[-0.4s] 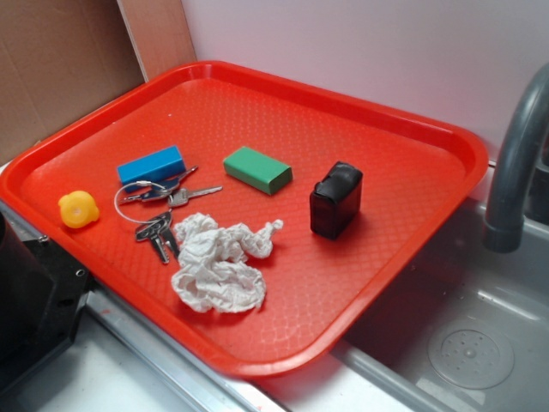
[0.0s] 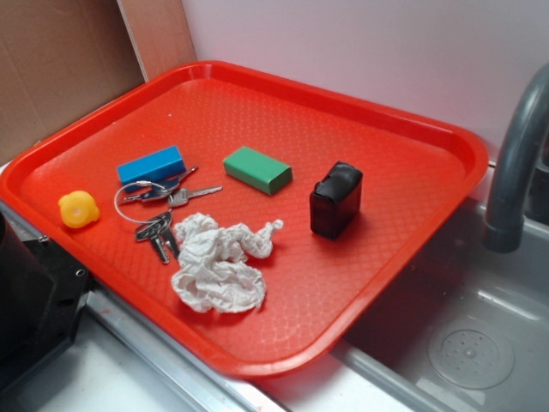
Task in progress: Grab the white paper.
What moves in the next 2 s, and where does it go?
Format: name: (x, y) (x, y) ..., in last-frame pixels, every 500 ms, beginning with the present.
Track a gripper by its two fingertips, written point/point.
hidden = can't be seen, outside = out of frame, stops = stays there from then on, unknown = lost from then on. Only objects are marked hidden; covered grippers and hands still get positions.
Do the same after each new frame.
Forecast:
crumpled white paper: (221, 263) (219, 263) (208, 264) (198, 264) (104, 168)
robot's right gripper: outside/(41, 13) (157, 128)/(171, 177) (251, 231)/(241, 288) (239, 264)/(235, 294) (136, 181)/(141, 195)

